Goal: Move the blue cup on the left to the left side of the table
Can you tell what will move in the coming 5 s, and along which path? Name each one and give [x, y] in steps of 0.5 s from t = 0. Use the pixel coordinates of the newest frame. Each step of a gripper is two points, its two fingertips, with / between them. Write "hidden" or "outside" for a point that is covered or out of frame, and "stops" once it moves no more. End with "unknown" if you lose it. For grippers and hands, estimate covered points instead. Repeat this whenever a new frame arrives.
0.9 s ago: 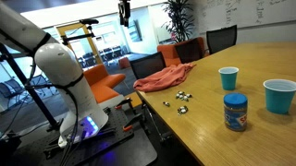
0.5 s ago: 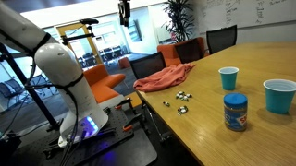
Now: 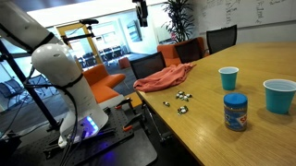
blue plastic cup: [228, 78] [228, 78] [228, 78] [228, 78] [228, 78] [228, 78] [228, 78] [228, 78] [228, 78] [228, 75] [219, 65]
gripper: [146, 27]/[142, 27] [176, 36]/[173, 37] [193, 46]/[191, 47] [201, 48]/[200, 46] [211, 71]/[214, 64] [218, 73]/[224, 63] [222, 75]/[227, 65] [220, 78]/[226, 69] [221, 80]/[225, 74] [224, 76]/[225, 75] [217, 63]/[217, 63]

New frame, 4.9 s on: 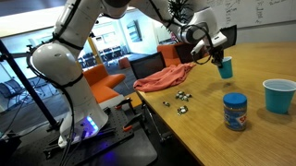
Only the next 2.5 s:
blue plastic cup: [225, 67] [201, 57] [192, 65] [189, 71] [188, 73] [187, 75]
gripper: [222, 68]/[222, 68] [200, 57]/[200, 57] [190, 65]/[190, 65] [188, 71]/[188, 70] [189, 74]/[189, 72] [189, 64]/[189, 58]

